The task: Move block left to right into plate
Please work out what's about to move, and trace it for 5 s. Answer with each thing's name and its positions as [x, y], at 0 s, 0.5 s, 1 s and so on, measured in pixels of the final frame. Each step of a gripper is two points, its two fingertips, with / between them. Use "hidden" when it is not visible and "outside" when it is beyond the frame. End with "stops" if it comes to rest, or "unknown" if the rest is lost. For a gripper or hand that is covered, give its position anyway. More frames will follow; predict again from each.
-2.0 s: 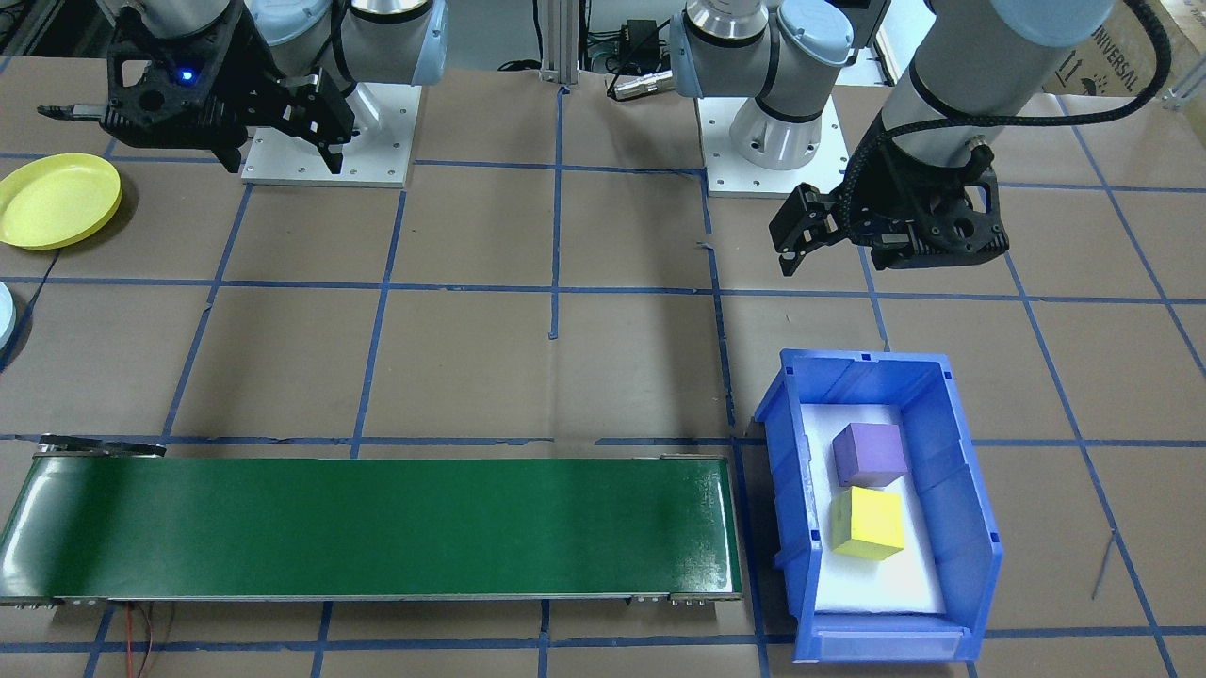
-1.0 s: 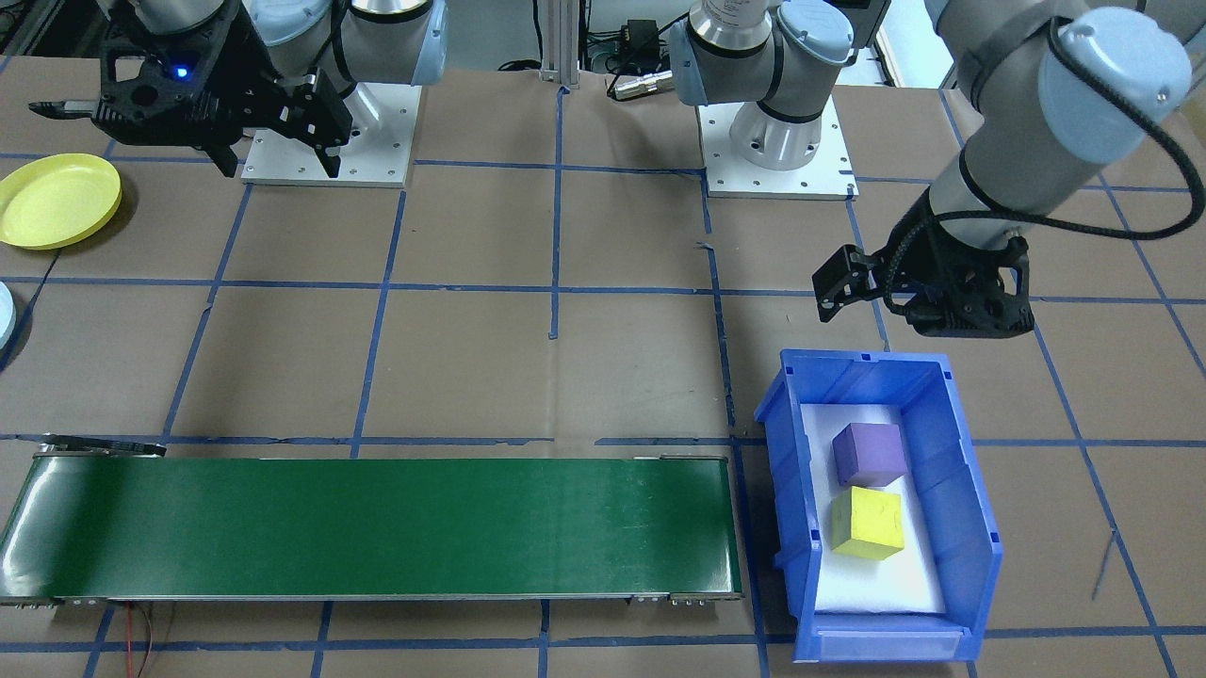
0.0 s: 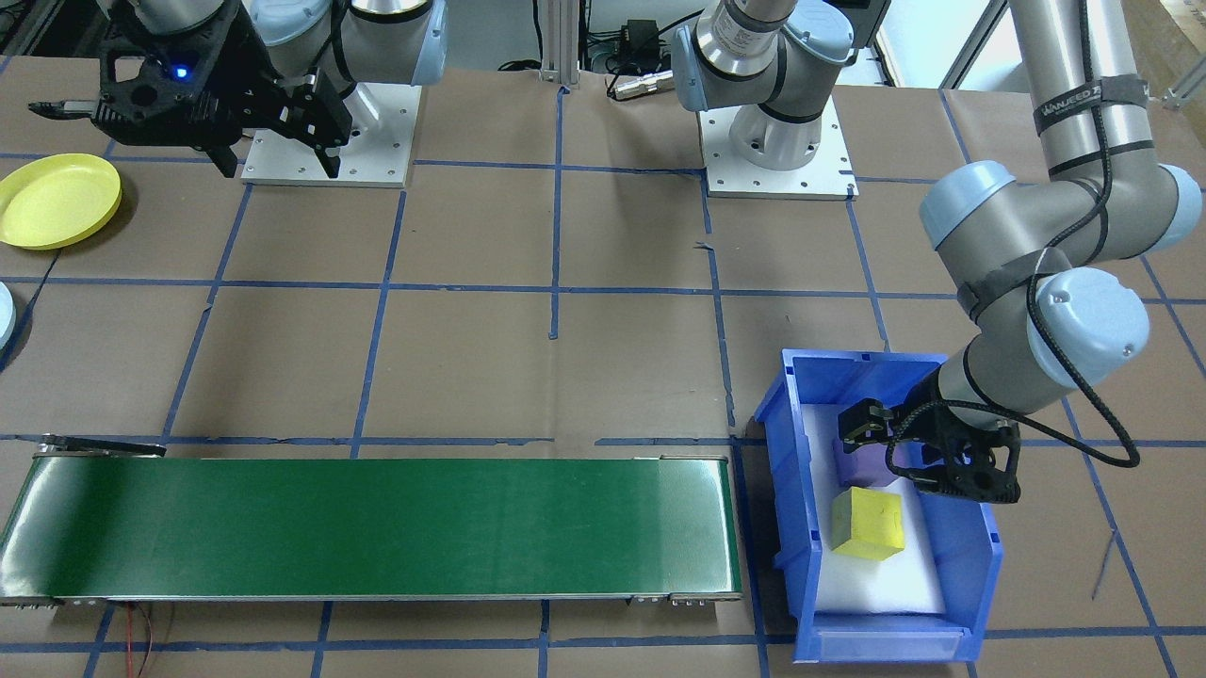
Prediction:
purple block: [869, 454] [869, 454] [869, 454] [845, 456] [813, 458] [780, 461] [729, 486] [667, 524] [626, 537] [596, 537] [566, 537]
left gripper: [332, 175]/[230, 175] [332, 175]/[230, 175] [332, 175]/[230, 175] [328, 176]/[226, 176] [323, 177]/[221, 176] [318, 178]/[217, 177] [315, 180]/[214, 178] [313, 180]/[212, 179] [308, 187]/[206, 183] [300, 196]/[198, 190] [228, 301]/[130, 292]
right gripper: [848, 448]/[923, 478] [842, 448]/[915, 480] [836, 448]/[907, 482] [812, 448]/[882, 472] [782, 447]/[852, 458] [752, 447]/[821, 444] [713, 463]/[784, 459] [669, 488]/[742, 490] [733, 502]/[813, 511] [853, 510]/[942, 525] [851, 515]/[933, 532]

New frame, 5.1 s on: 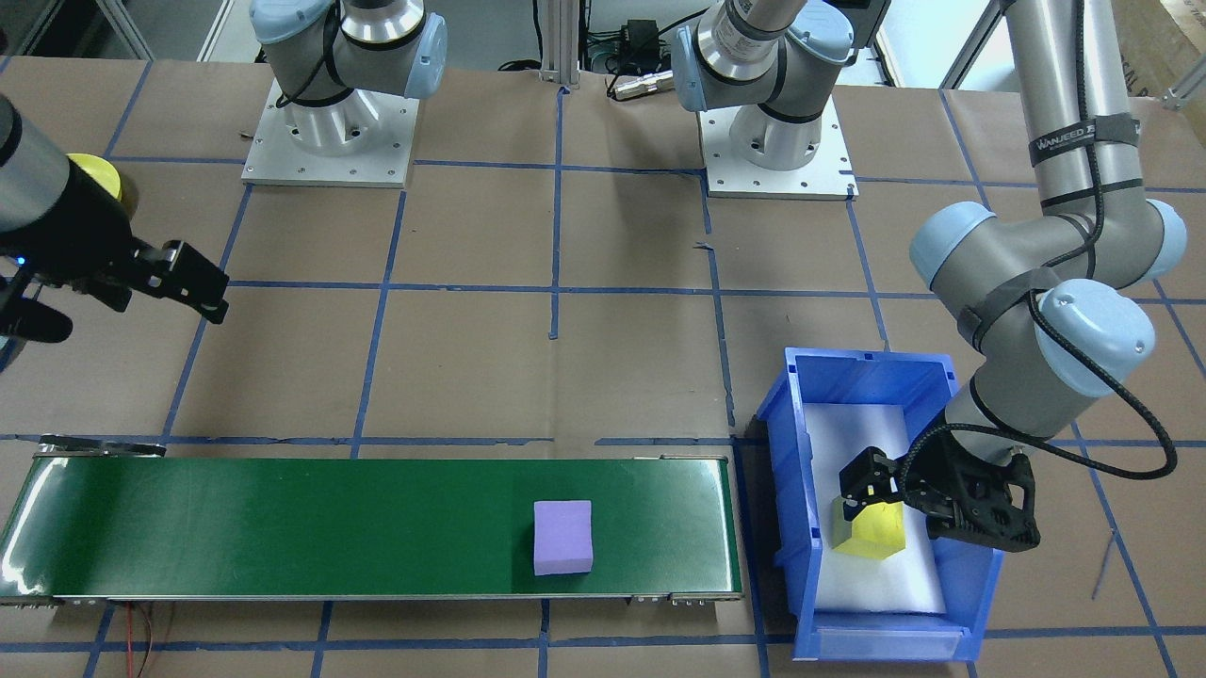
purple block: [562, 537] [528, 537] [495, 537] [463, 537] [432, 537] [402, 537] [370, 537] [338, 537] [305, 537] [272, 537] [239, 537]
yellow block: [867, 522] [865, 523] [861, 507] [853, 452] [778, 450] [661, 480] [622, 486] [590, 490] [558, 495] [526, 496] [495, 497]
left gripper: [217, 318]/[119, 309] [191, 411]/[102, 404] [177, 482]/[95, 481] [189, 505]/[111, 513] [193, 516]/[117, 526] [192, 518]/[117, 527] [194, 518]/[120, 528] [197, 519]/[124, 530] stops
right gripper: [850, 516]/[931, 533] [840, 523]/[914, 539] [830, 509]/[902, 520] [823, 450]/[900, 448] [748, 447]/[822, 444] [631, 478]/[696, 483] [674, 417]/[747, 421] [731, 349]/[813, 350] [788, 280]/[879, 279] [801, 267]/[892, 267] [802, 267]/[893, 269]

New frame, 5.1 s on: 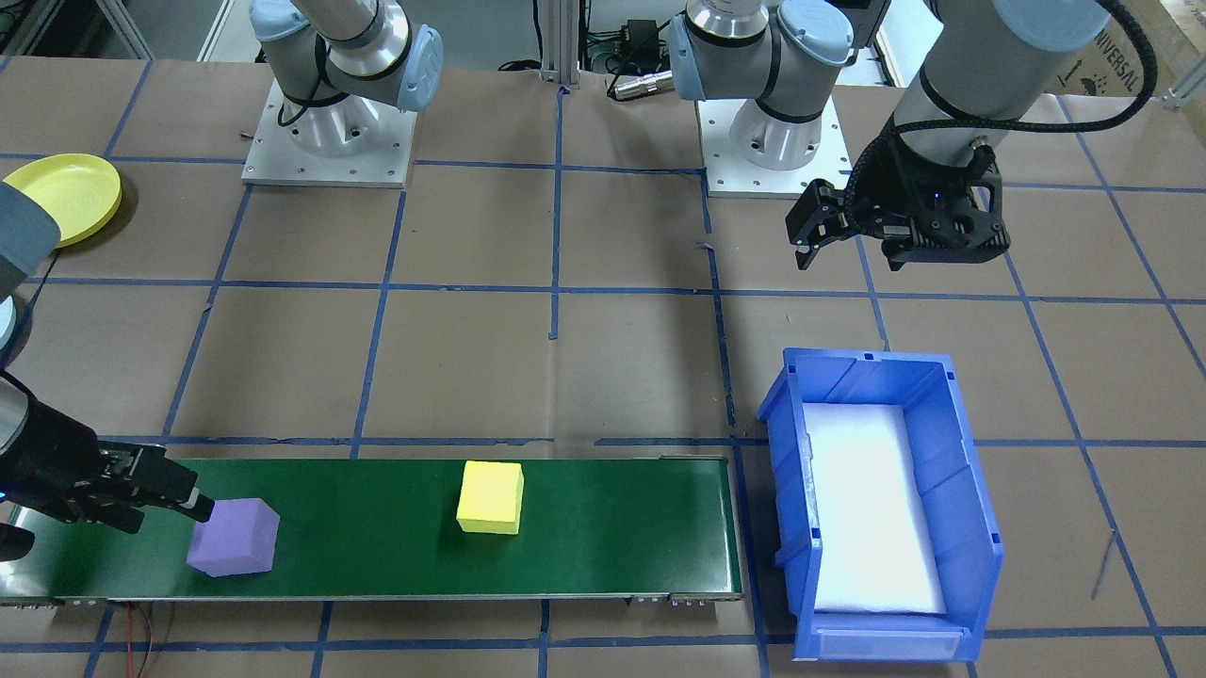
purple block: [234, 537] [202, 537] [171, 538] [130, 526] [46, 455] [2, 418] hidden hidden hidden hidden hidden
yellow block: [490, 497] [461, 497] [431, 497] [402, 497] [372, 497] [342, 497] [314, 497] [285, 497] [256, 497] [228, 497] [201, 496]
left gripper: [204, 518]/[132, 531] [194, 521]/[123, 531] [183, 525]/[113, 531] [175, 527]/[106, 531] outside outside outside outside outside outside outside

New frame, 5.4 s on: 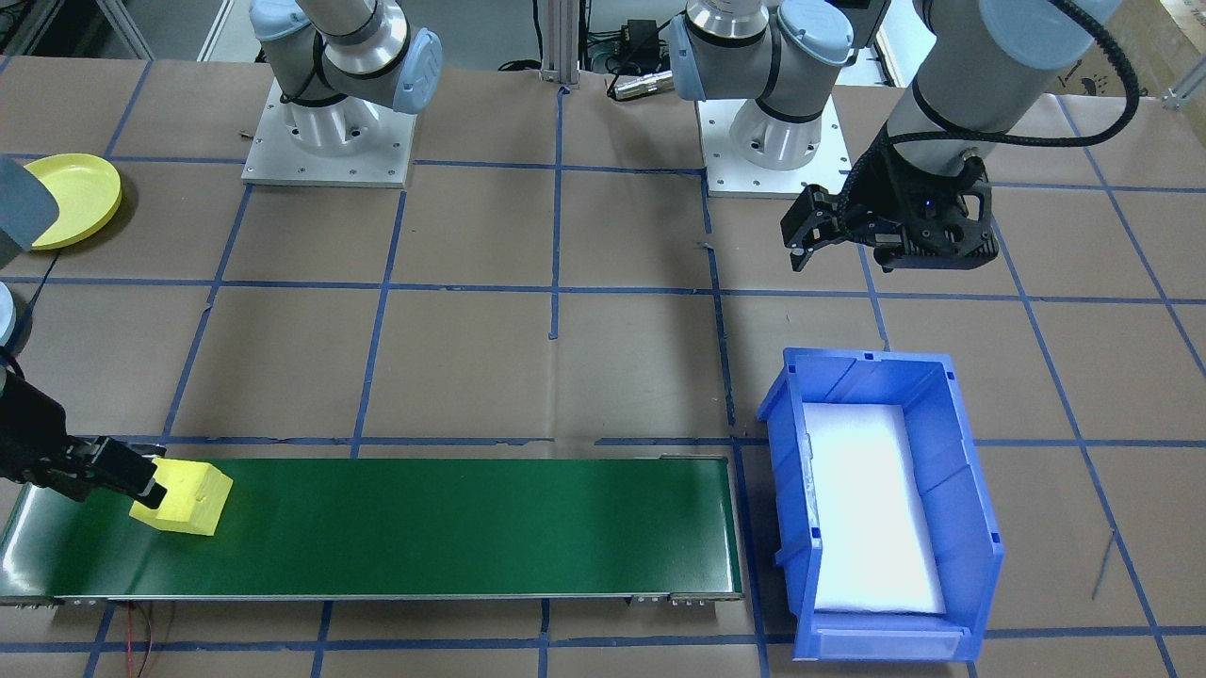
yellow block: [181, 495] [164, 494] [147, 493] [130, 492] [71, 387] [7, 269] [21, 220] [37, 188] [34, 193] stops
left gripper: [156, 503]/[81, 497] [155, 506]/[84, 495] [153, 510]/[87, 494] [151, 514]/[90, 492] outside outside outside [36, 193]/[14, 169] [46, 230]/[10, 210] [73, 262]/[17, 247] [151, 273]/[54, 264]

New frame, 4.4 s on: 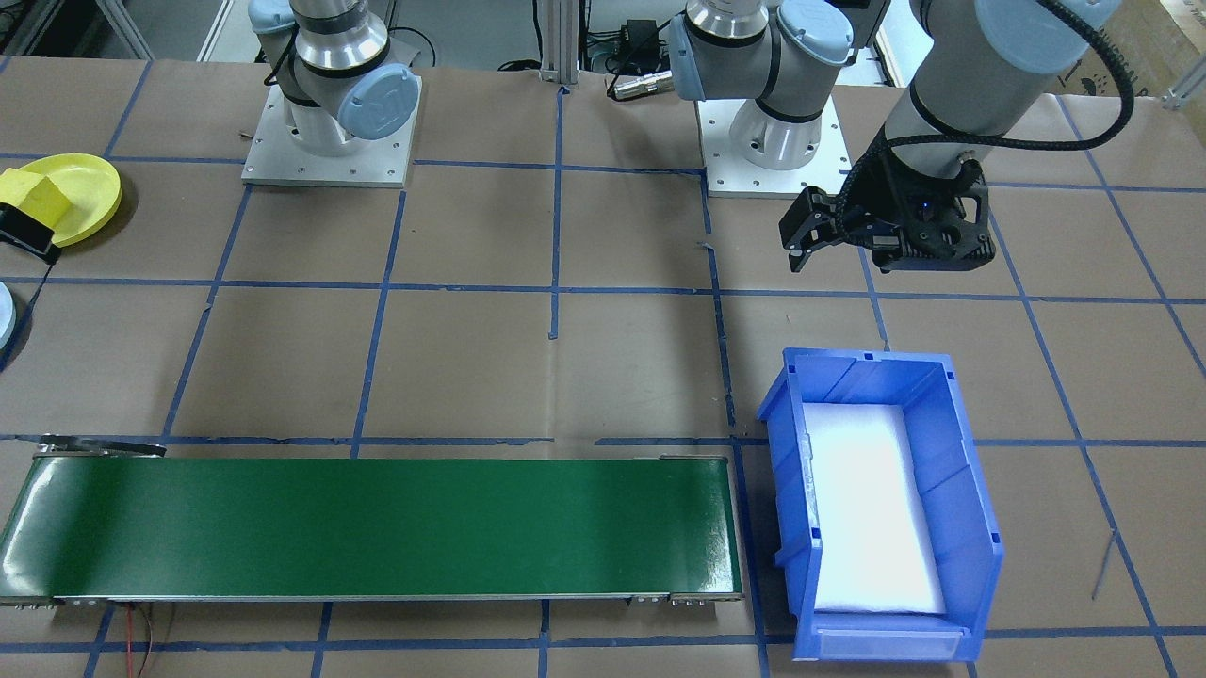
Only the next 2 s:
left gripper: [53, 258]/[8, 241] [134, 273]/[44, 263] [187, 263]/[86, 257] [235, 250]/[130, 246] [268, 241]/[158, 239]

